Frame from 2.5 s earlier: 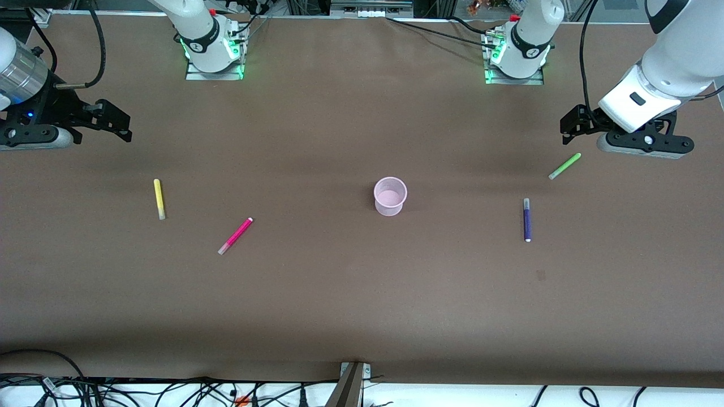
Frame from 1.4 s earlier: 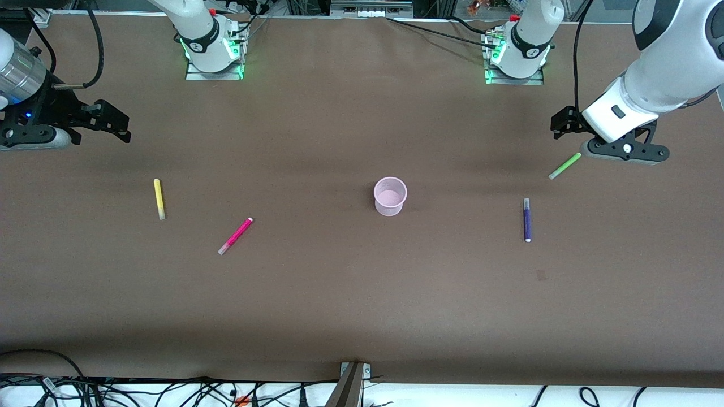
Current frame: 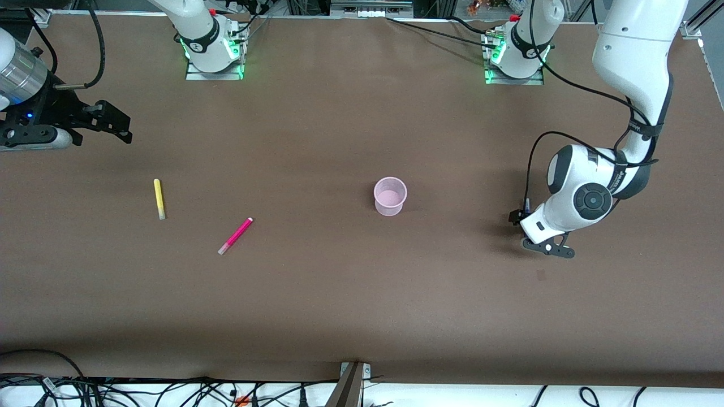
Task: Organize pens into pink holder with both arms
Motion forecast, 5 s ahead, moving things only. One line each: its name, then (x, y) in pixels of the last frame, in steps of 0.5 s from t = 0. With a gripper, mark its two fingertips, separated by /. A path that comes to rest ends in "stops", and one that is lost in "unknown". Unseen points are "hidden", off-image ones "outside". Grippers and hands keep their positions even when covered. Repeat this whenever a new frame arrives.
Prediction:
purple pen: (526, 219) (526, 219) (526, 219) (516, 217) (486, 209) (445, 199) (404, 190) (379, 186) (378, 190) (382, 191) (388, 192)
robot's left gripper: (515, 223)/(546, 230) (518, 231)/(536, 236) (523, 234)/(528, 236) (509, 232)/(515, 234) (472, 222)/(477, 225) (401, 185)/(405, 190) (368, 171)/(371, 178) (363, 182)/(363, 189) (364, 181)/(363, 188) (366, 174)/(362, 189) (386, 146)/(383, 181)
robot's right gripper: (83, 142)/(129, 140) (83, 142)/(129, 140) (83, 142)/(129, 140) (83, 142)/(128, 140) (87, 147)/(130, 146) (107, 171)/(147, 171) (146, 200)/(182, 203) (186, 212)/(215, 222) (220, 218)/(246, 232) (225, 222)/(245, 233) (233, 222)/(248, 231)

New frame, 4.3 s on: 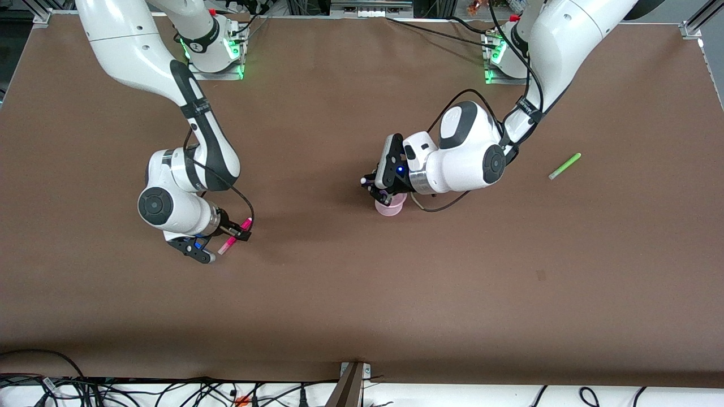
pink pen: (235, 236) (235, 236) (235, 236) (243, 231) (298, 206) (359, 189) (389, 187) (403, 187) (402, 190) (399, 193) (394, 197)
robot's left gripper: (366, 179)/(364, 187) (375, 156)/(369, 187) (442, 152)/(450, 187) (510, 174)/(539, 204) (552, 175)/(590, 203) (587, 167)/(634, 176) (595, 162)/(639, 166) (595, 155)/(639, 159) (590, 154)/(634, 159) (597, 151)/(642, 154) (600, 150)/(645, 154)
robot's right gripper: (223, 222)/(245, 234) (229, 223)/(245, 232) (237, 222)/(250, 229) (245, 220)/(250, 223) (292, 198)/(296, 202) (369, 182)/(371, 188) (413, 180)/(414, 186) (417, 179)/(418, 186) (415, 182)/(416, 188) (413, 185)/(413, 191) (411, 182)/(414, 199)

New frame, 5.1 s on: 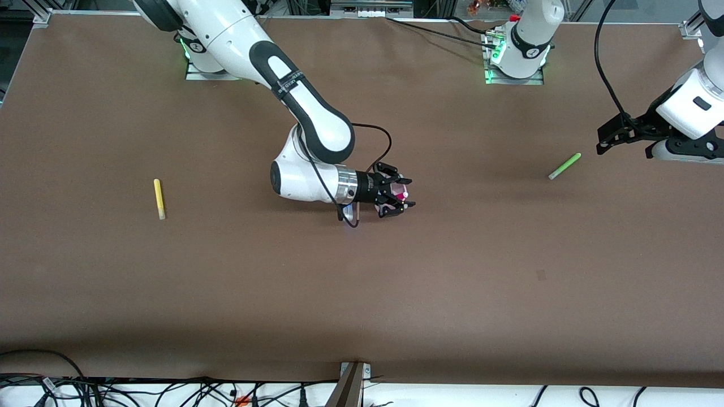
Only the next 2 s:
robot's right gripper: (410, 183)/(413, 203) (376, 192)/(389, 218) (294, 201)/(317, 220) (183, 158)/(216, 167) (126, 133)/(165, 134)

